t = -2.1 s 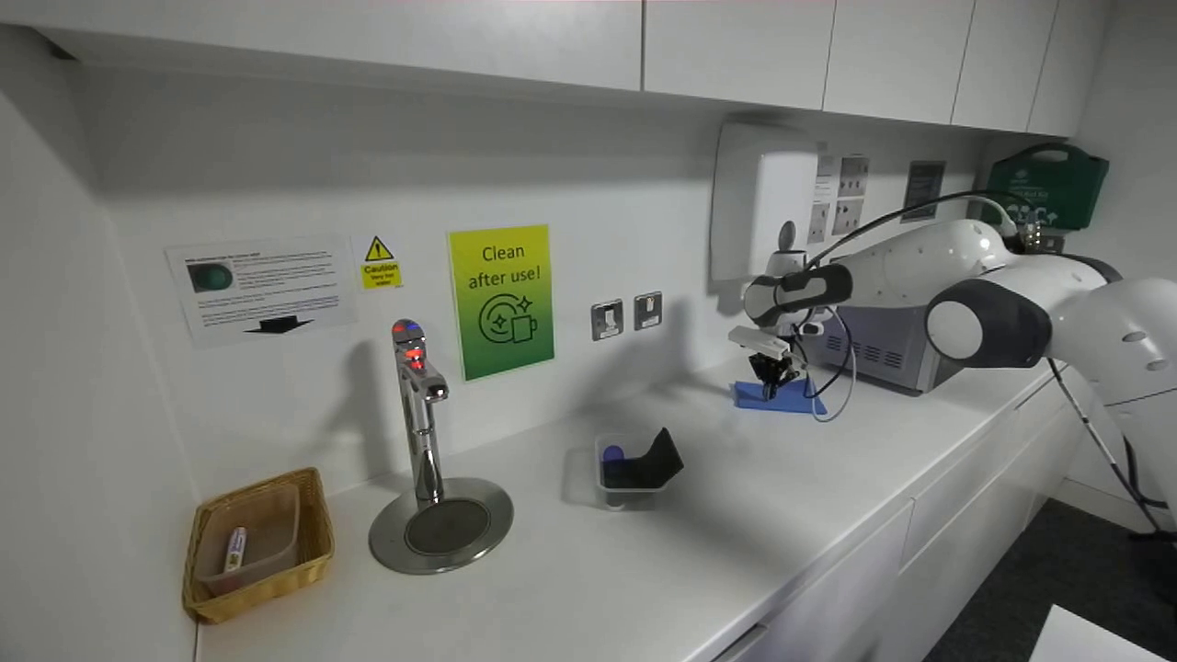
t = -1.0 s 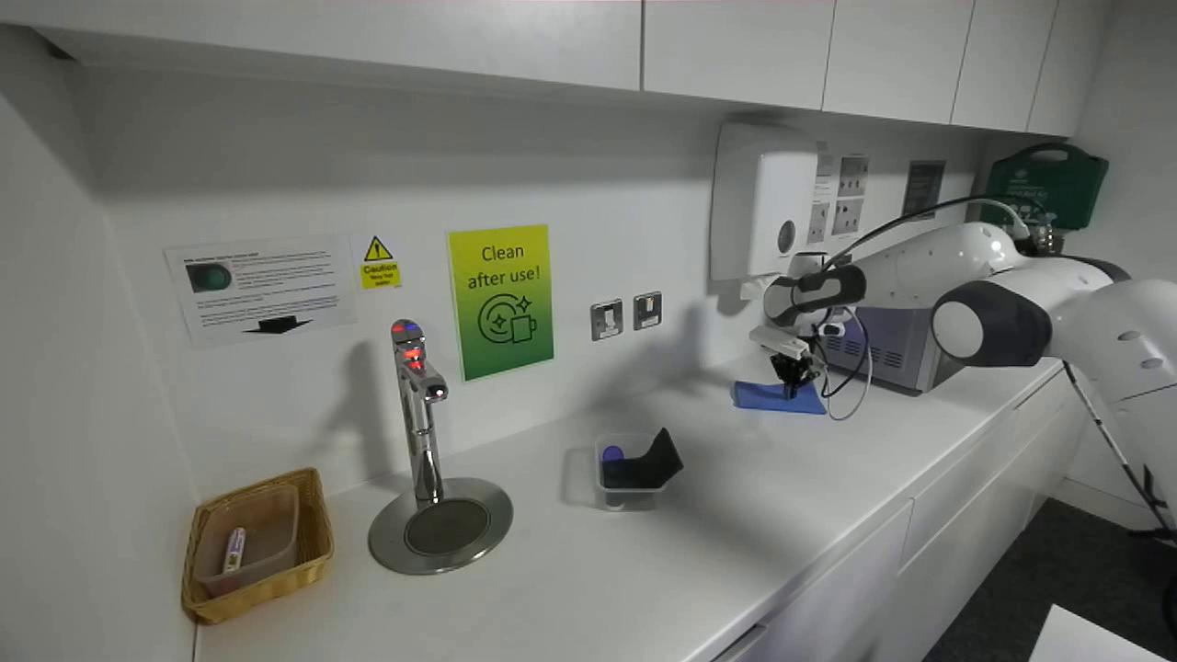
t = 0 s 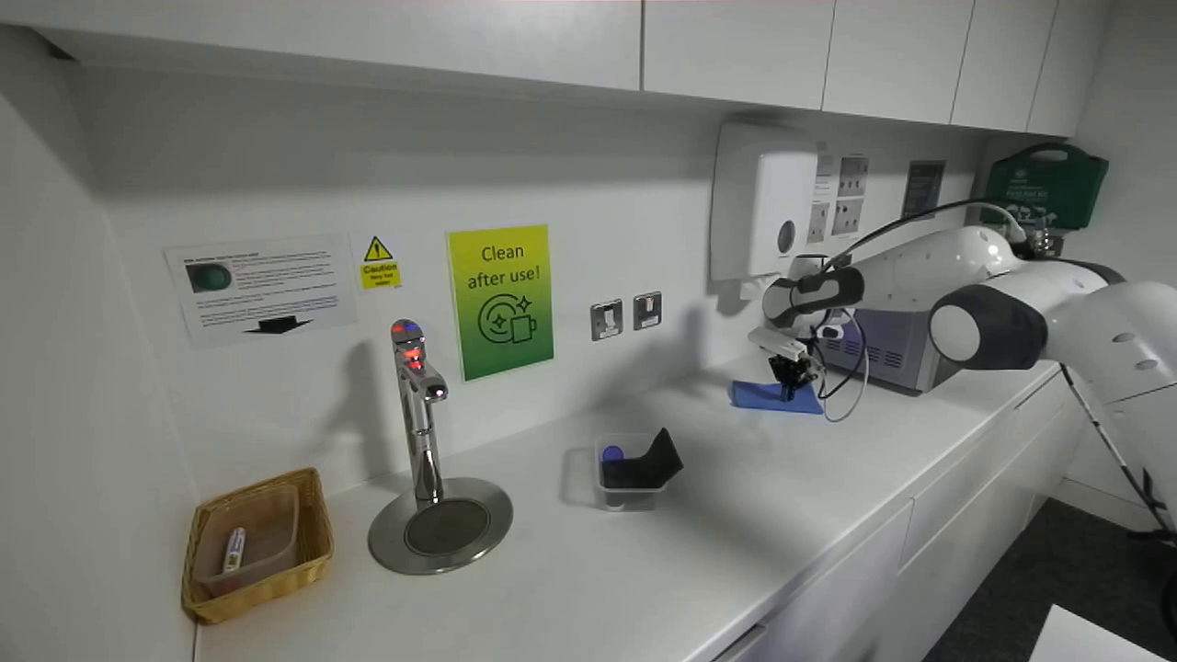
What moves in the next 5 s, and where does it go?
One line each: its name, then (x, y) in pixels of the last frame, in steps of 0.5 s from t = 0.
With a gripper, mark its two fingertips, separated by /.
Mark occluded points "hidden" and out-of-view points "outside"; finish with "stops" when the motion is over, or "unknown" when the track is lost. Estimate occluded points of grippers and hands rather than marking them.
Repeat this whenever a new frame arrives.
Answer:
blue cloth: (776, 397) (758, 399) (740, 401) (722, 404) (704, 412) (686, 419) (681, 429) (709, 447) (738, 461) (768, 460) (797, 454)
gripper: (787, 400)/(787, 400) (770, 401)/(770, 401) (750, 405)/(750, 404) (735, 408)/(735, 408) (714, 413)/(714, 413) (693, 419)/(693, 419) (689, 430)/(688, 430) (713, 446)/(713, 446) (753, 462)/(753, 462) (785, 465)/(785, 465) (816, 456)/(816, 456)

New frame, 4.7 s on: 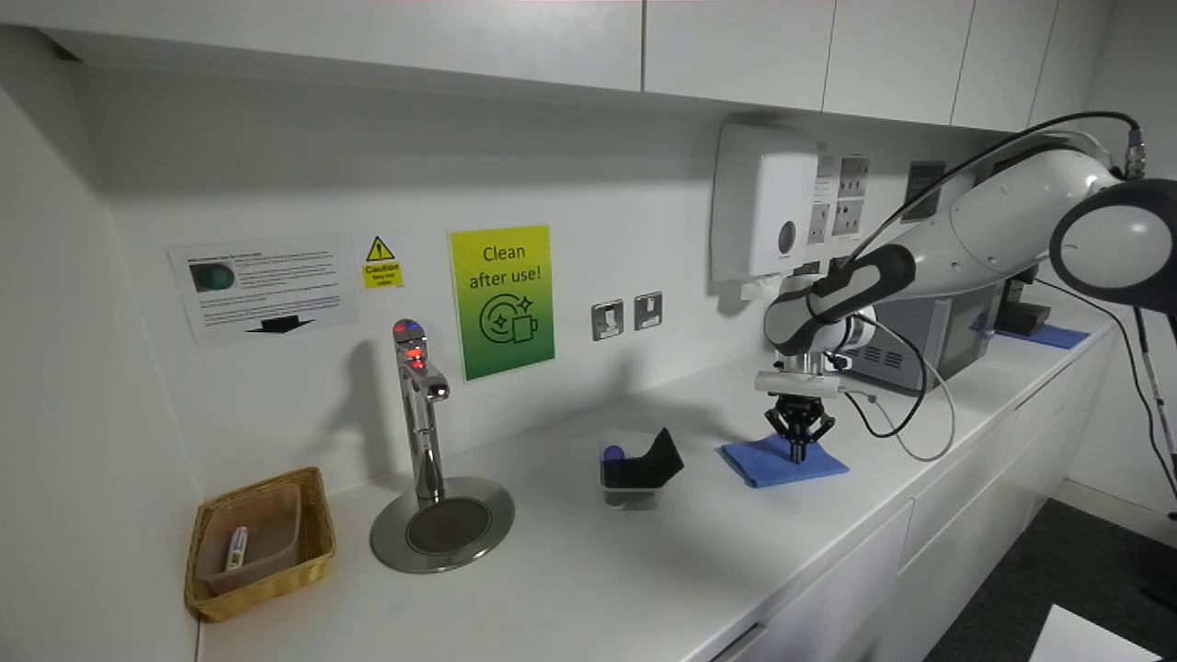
blue cloth: (782, 460) (811, 449) (836, 437) (837, 421) (814, 406) (783, 397) (747, 396) (733, 397) stops
gripper: (798, 461)/(797, 461) (830, 452)/(830, 452) (851, 442)/(851, 442) (854, 424)/(854, 424) (827, 407)/(827, 407) (794, 399)/(793, 399) (751, 400)/(751, 400) (723, 405)/(723, 405) (720, 397)/(719, 397) (724, 386)/(723, 386) (757, 394)/(757, 394)

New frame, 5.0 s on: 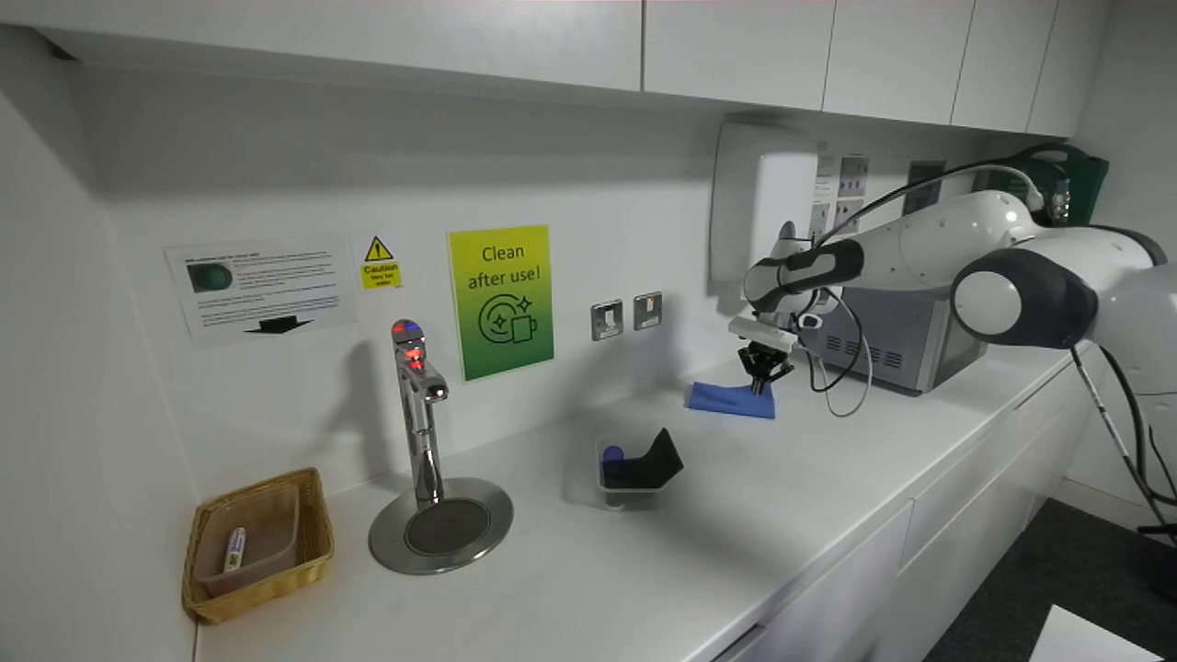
blue cloth: (730, 399) (730, 399) (730, 399) (730, 399) (730, 399) (730, 399) (730, 399) (728, 399) (726, 399) (698, 395) (669, 392)
gripper: (757, 394)/(757, 394) (781, 399)/(768, 393) (789, 388)/(760, 371) (791, 381)/(760, 361) (794, 382)/(760, 365) (789, 380)/(755, 366) (777, 389)/(745, 374) (767, 392)/(748, 382) (759, 387)/(759, 386) (727, 366)/(727, 366) (683, 357)/(682, 357)

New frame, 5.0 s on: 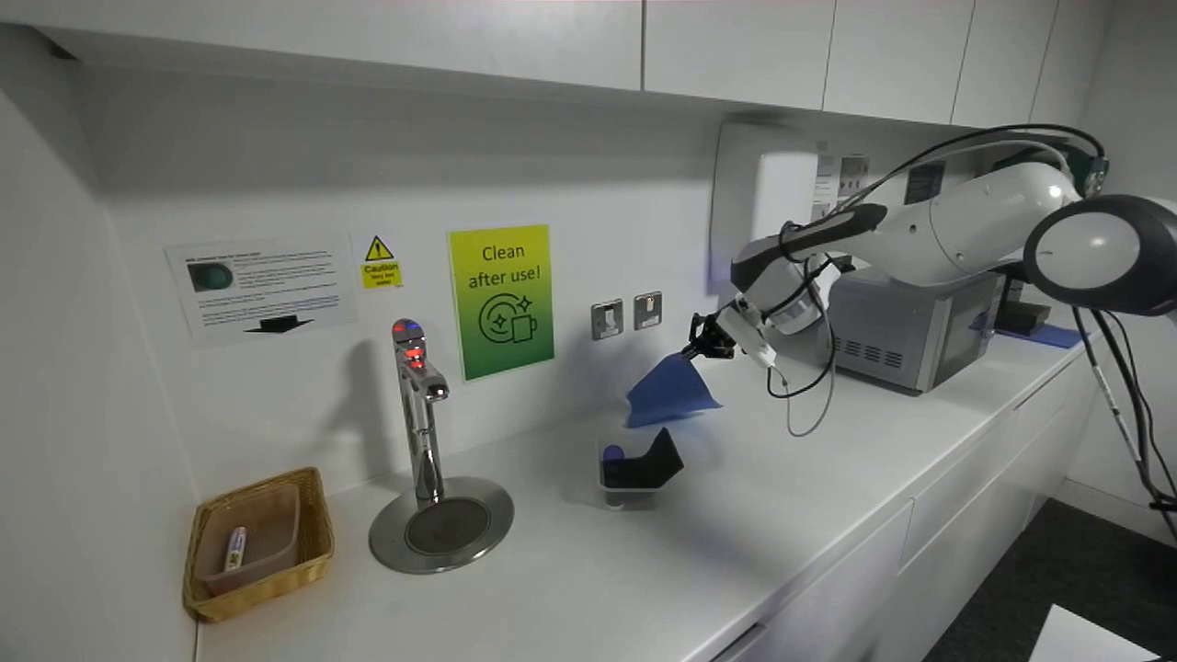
blue cloth: (669, 392) (649, 383) (647, 368) (647, 353) (649, 381) (643, 387) (642, 405) (653, 438) (658, 439) stops
gripper: (683, 357)/(682, 357) (660, 341)/(659, 341) (650, 310)/(650, 309) (651, 291)/(651, 291) (649, 322)/(649, 321) (642, 333)/(642, 333) (639, 359)/(638, 359) (671, 424)/(670, 424) (697, 441)/(697, 441) (693, 419)/(692, 419) (694, 392)/(680, 383)

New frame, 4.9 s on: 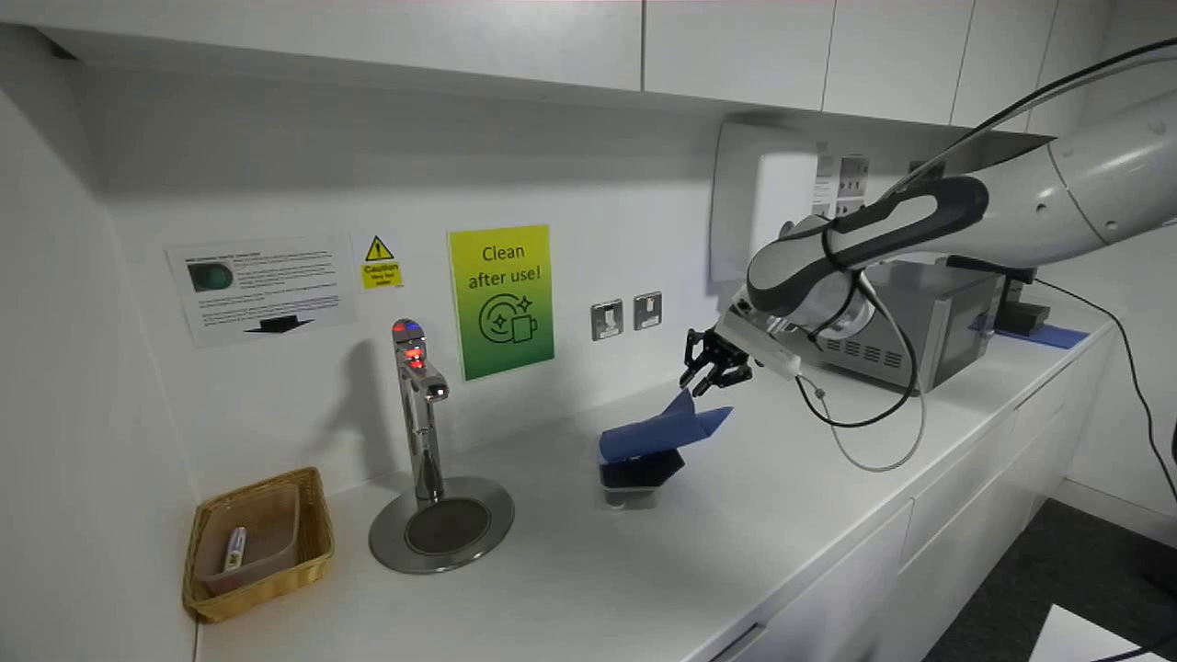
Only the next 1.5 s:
gripper: (692, 393)/(682, 386) (705, 383)/(673, 362) (757, 358)/(717, 332) (856, 378)/(805, 362)

